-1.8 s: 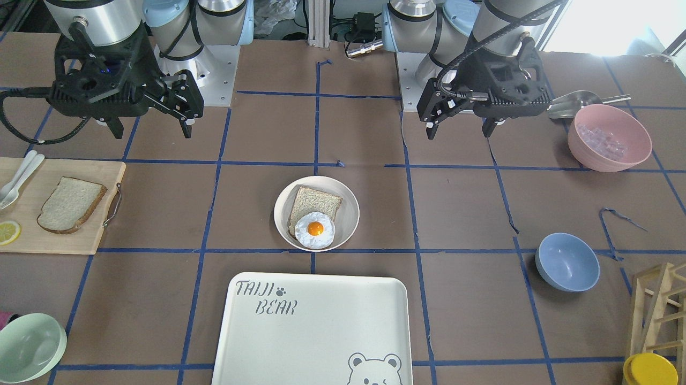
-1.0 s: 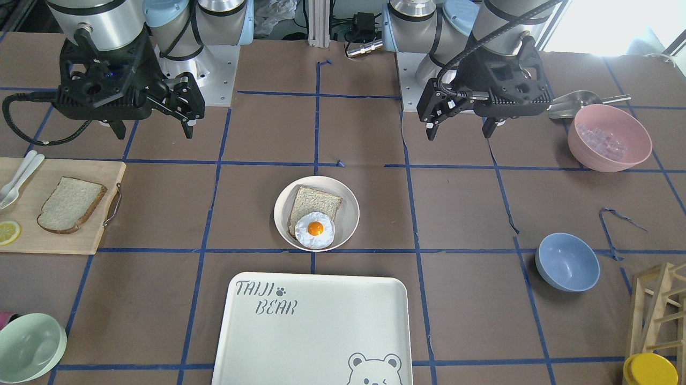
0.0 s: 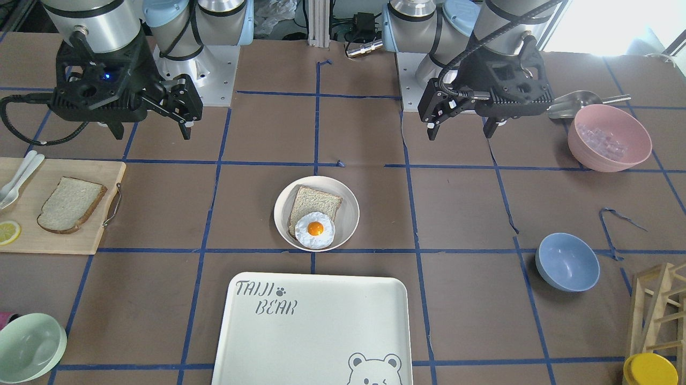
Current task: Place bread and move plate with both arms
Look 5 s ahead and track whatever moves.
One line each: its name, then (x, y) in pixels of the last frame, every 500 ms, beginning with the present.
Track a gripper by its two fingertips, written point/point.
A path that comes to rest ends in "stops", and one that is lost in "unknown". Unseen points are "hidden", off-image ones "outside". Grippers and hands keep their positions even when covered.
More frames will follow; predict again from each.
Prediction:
robot's right gripper: (181, 131)/(116, 130) (180, 132)/(115, 130) (176, 135)/(113, 133) (116, 153)/(59, 144) (77, 190)/(29, 174) (78, 207)/(36, 193) (79, 206)/(41, 194) (82, 203)/(47, 192) (79, 202)/(51, 193) (76, 201)/(52, 194) (61, 194)/(55, 192)

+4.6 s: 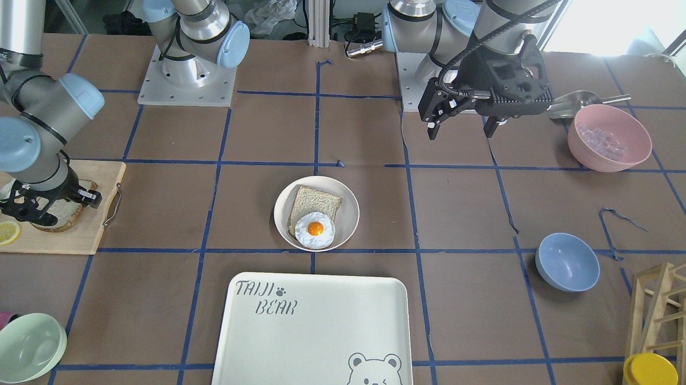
bread slice with brown crust: (64, 204) (65, 208) (66, 211) (67, 215) (174, 212) (246, 204) (286, 198) (290, 202) (295, 206) (301, 209) (312, 209)
robot's right gripper: (73, 200)/(55, 194) (56, 192)/(50, 190) (45, 182)/(38, 179) (67, 192)/(61, 190) (179, 185)/(174, 183) (279, 176)/(275, 173) (299, 173)/(295, 170) (302, 179)/(298, 177) (302, 184)/(298, 181) (308, 191)/(298, 186) (318, 199)/(292, 185)

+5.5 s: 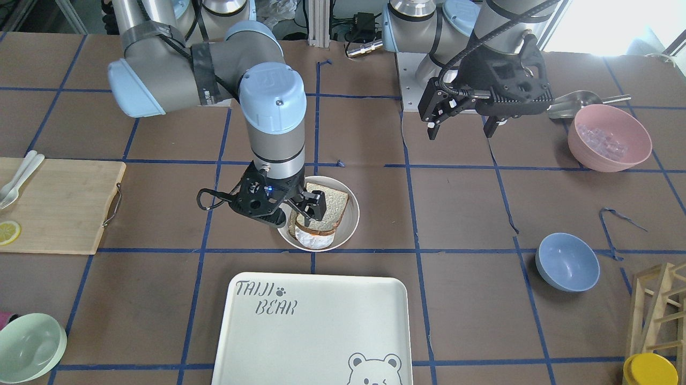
bread slice with brown crust: (324, 209) (322, 209) (322, 209) (322, 209) (322, 209) (322, 209) (324, 208) (329, 208) (326, 224) (323, 249) (323, 291)
round white plate: (316, 213) (316, 213) (316, 213) (316, 213) (316, 213) (316, 213) (319, 213) (326, 212) (322, 229) (318, 254) (316, 295)
pale bread slice: (314, 211) (314, 211) (314, 211) (314, 211) (314, 211) (314, 211) (317, 211) (323, 211) (319, 228) (315, 253) (313, 295)
fried egg: (314, 230) (314, 230) (314, 230) (314, 230) (314, 230) (314, 230) (316, 230) (322, 230) (321, 249) (320, 276) (319, 320)
robot's left gripper: (483, 134)/(433, 136) (479, 138)/(429, 138) (450, 160)/(404, 159) (412, 195)/(373, 191) (390, 208)/(356, 204) (376, 210)/(345, 207) (367, 213)/(349, 210) (360, 213)/(359, 213) (356, 217)/(355, 217) (357, 245)/(355, 245) (358, 297)/(357, 297)
robot's right gripper: (302, 219)/(261, 204) (235, 211)/(182, 203) (155, 146)/(85, 146) (155, 120)/(86, 122) (168, 129)/(102, 128) (173, 121)/(107, 121) (186, 117)/(121, 118) (190, 119)/(125, 121) stops

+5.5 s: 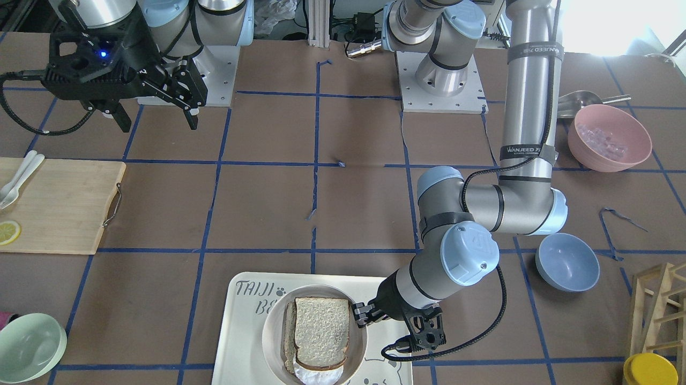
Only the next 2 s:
robot's left gripper: (356, 323)/(354, 323) (365, 324)/(356, 326) (397, 283)/(357, 290) (423, 183)/(376, 186) (463, 124)/(413, 126)

